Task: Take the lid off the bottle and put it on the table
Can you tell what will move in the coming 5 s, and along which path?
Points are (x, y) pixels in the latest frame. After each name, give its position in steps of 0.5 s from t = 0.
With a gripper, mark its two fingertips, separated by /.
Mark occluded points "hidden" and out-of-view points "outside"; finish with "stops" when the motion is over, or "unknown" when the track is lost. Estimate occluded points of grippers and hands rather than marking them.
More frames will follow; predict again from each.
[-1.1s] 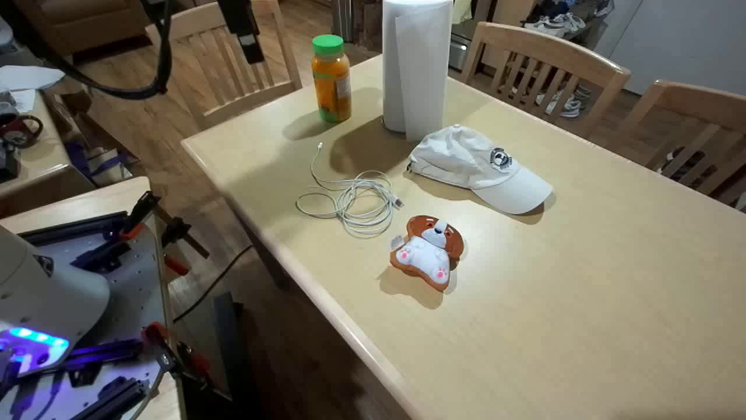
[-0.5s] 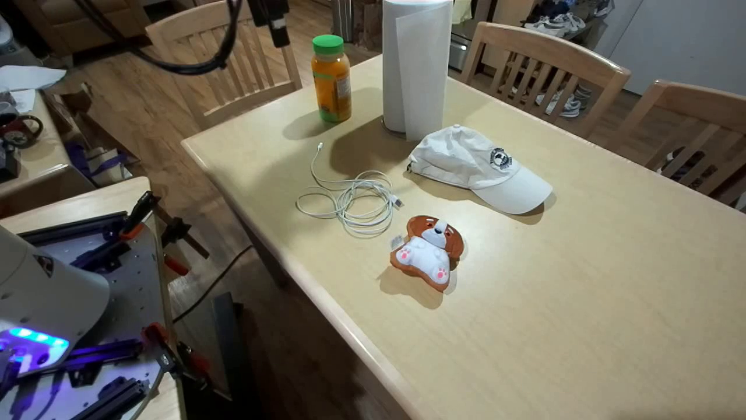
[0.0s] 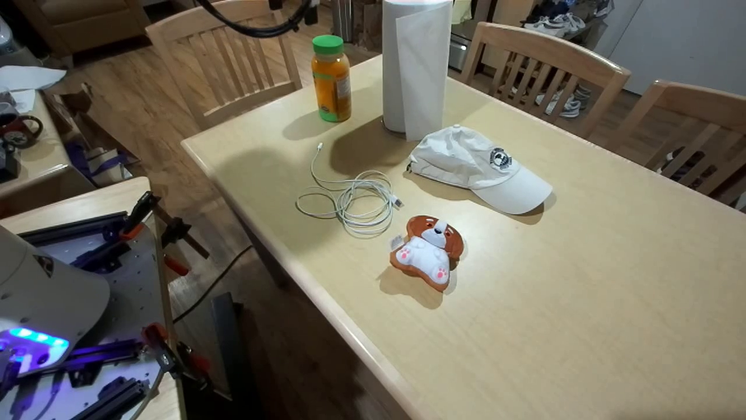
gripper: (311, 23)/(279, 10) (315, 37)/(276, 24) (348, 30)/(311, 28) (351, 24)/(316, 23) (345, 42)/(317, 36) (339, 45)/(312, 36) stops

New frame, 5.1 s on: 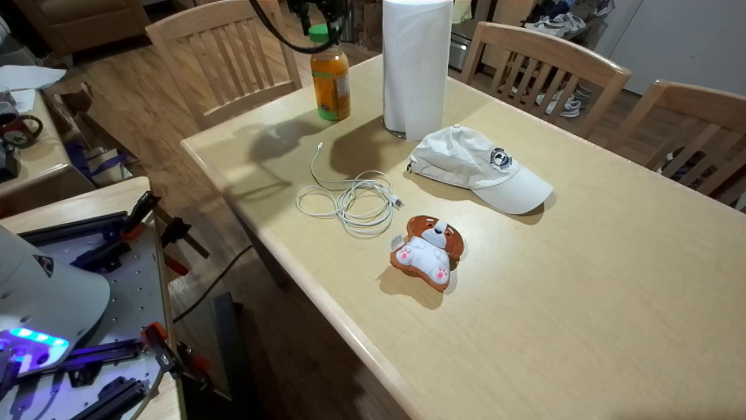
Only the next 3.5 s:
green bottle lid: (324, 34) (307, 43) (291, 54) (288, 81) (284, 108) (290, 116) (295, 123) (300, 129)
gripper: (332, 39)/(310, 35) (321, 32)/(299, 29) (288, 60)/(273, 55) (287, 112)/(272, 101) (289, 118)/(272, 107) (301, 140)/(282, 133) (309, 134)/(289, 128) (309, 132)/(287, 122)

